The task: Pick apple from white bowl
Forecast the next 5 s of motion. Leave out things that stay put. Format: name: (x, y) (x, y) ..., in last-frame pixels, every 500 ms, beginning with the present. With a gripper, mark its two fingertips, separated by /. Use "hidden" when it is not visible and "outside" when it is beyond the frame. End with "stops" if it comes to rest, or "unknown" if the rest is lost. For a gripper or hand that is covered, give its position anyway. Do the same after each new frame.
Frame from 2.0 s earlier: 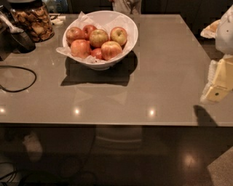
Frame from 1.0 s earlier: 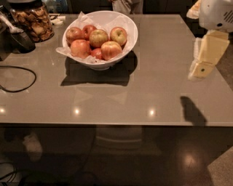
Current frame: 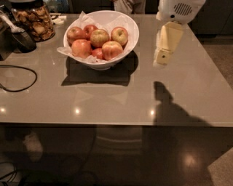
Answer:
robot gripper with yellow fingers: (158, 66)/(160, 47) (157, 66)/(158, 47) (146, 62)/(148, 44) (133, 56)/(136, 39) (125, 51)/(128, 36) (121, 52)/(124, 36) (116, 55)/(119, 39) (113, 56)/(116, 40) (111, 57)/(114, 41) (109, 56)/(112, 40) (110, 55)/(113, 39)

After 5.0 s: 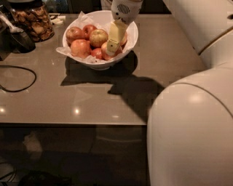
robot gripper with yellow fingers: (110, 55)/(113, 39) (109, 56)/(112, 40) (108, 58)/(112, 41) (107, 59)/(112, 41) (106, 59)/(111, 41) (105, 59)/(110, 41) (106, 59)/(111, 41) (107, 60)/(112, 42) (107, 60)/(112, 43) (108, 57)/(112, 45) (108, 57)/(112, 45)

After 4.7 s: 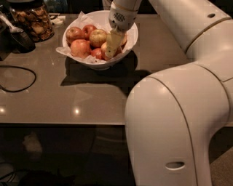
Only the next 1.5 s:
red-yellow apple: (111, 50) (111, 50) (110, 45) (109, 38)
robot gripper with yellow fingers: (108, 57)/(112, 45) (108, 57)/(112, 44) (107, 52)/(112, 39) (106, 44)/(111, 32)

